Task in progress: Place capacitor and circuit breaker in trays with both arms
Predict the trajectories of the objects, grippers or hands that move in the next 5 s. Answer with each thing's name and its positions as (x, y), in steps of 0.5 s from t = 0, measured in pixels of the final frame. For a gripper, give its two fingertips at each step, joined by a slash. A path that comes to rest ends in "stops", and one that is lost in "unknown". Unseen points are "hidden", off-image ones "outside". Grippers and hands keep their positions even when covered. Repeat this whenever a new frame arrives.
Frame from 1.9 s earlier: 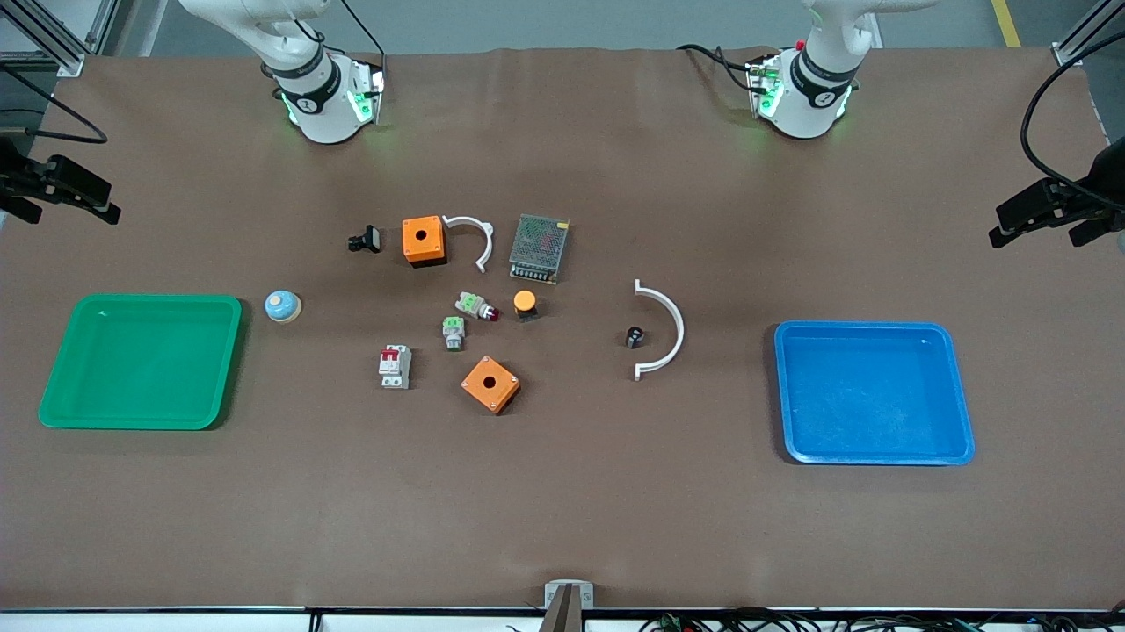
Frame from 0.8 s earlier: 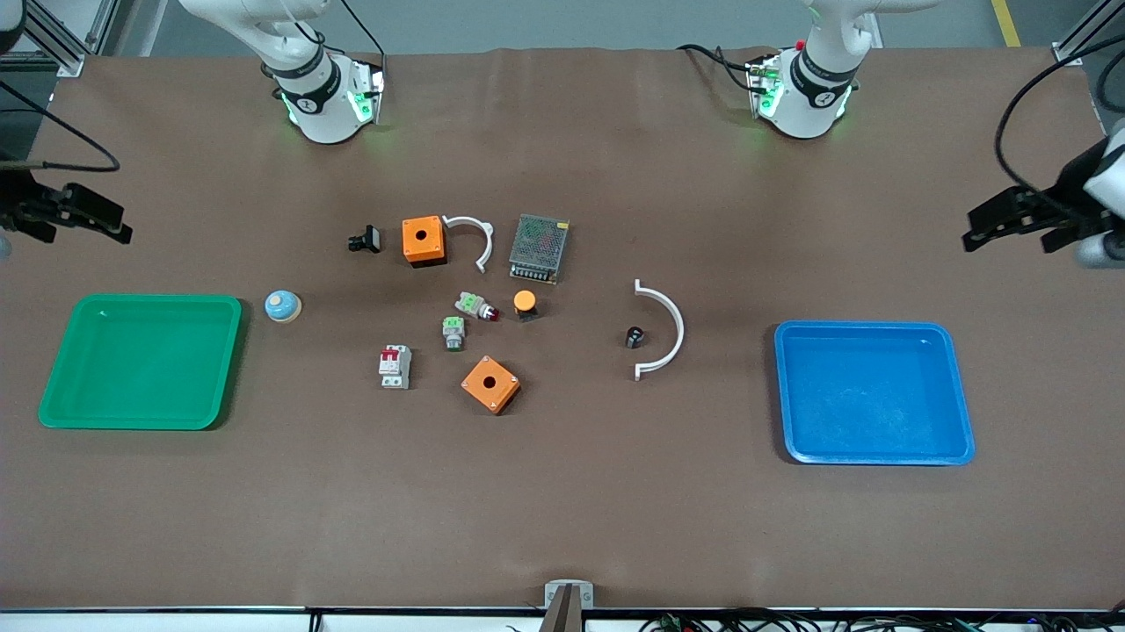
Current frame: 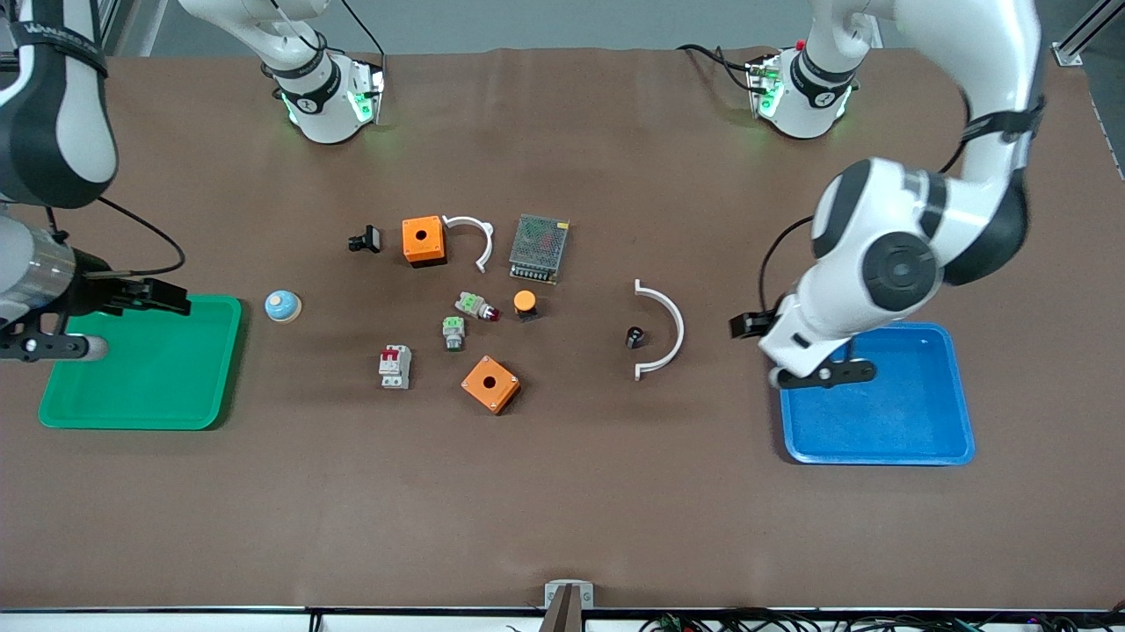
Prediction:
white circuit breaker with red switches: (396, 367) (396, 367) (396, 367) (396, 367) (396, 367) (396, 367) (367, 370) (239, 366) (134, 357) (136, 356) (143, 356)
robot's left gripper: (747, 331)/(804, 325) (655, 356)/(703, 343) (617, 356)/(662, 342) (617, 343)/(660, 329) (628, 335)/(645, 329) (630, 341)/(646, 336) (701, 353)/(719, 347) (800, 367)/(819, 362) (859, 378)/(876, 374) (854, 388)/(871, 385) (855, 389)/(873, 385)
robot's right gripper: (123, 308)/(185, 308) (251, 329)/(307, 329) (333, 351)/(384, 353) (357, 362)/(404, 364) (364, 370)/(410, 371) (376, 369)/(413, 370) (375, 371)/(394, 372) (224, 369)/(244, 373) (118, 355)/(139, 357) (129, 356)/(149, 358) (136, 356)/(155, 358)

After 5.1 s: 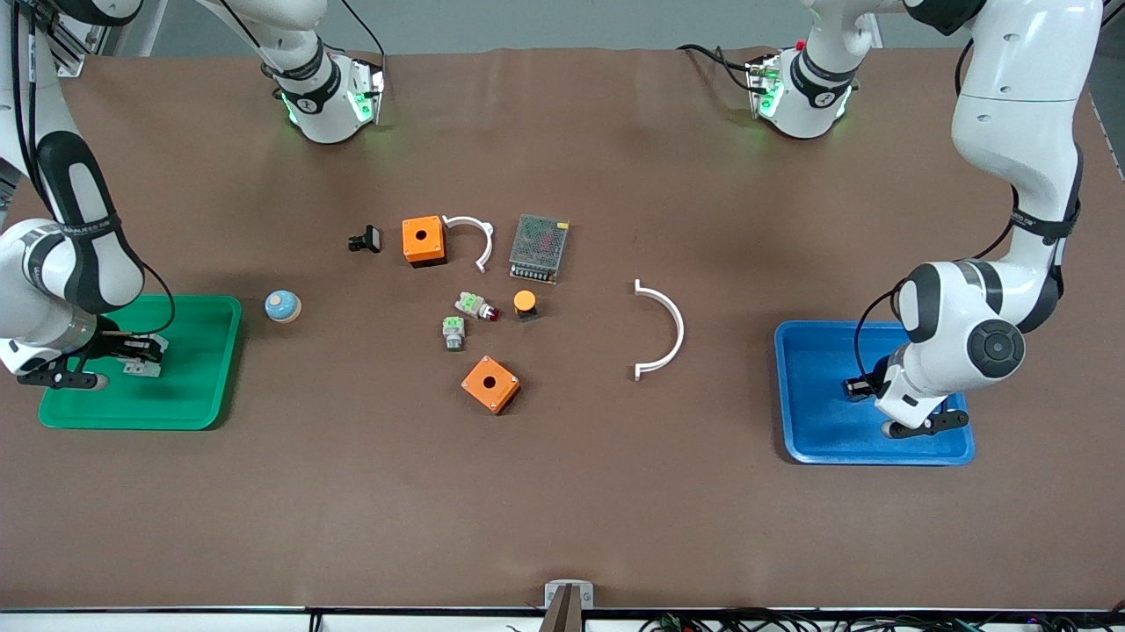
robot's left gripper: (854, 389)/(875, 384) (859, 381)/(907, 371) (905, 323)/(961, 311) (943, 267)/(1006, 253) (978, 240)/(1047, 226) (997, 236)/(1071, 227) (994, 242)/(1069, 236) stops
robot's right gripper: (136, 356)/(155, 357) (119, 358)/(161, 360) (88, 371)/(140, 369) (124, 350)/(180, 354) (106, 319)/(168, 320) (81, 307)/(147, 308) (85, 312)/(154, 311) (62, 297)/(132, 298) (50, 255)/(122, 256) (35, 226)/(108, 226) (31, 220)/(106, 220)

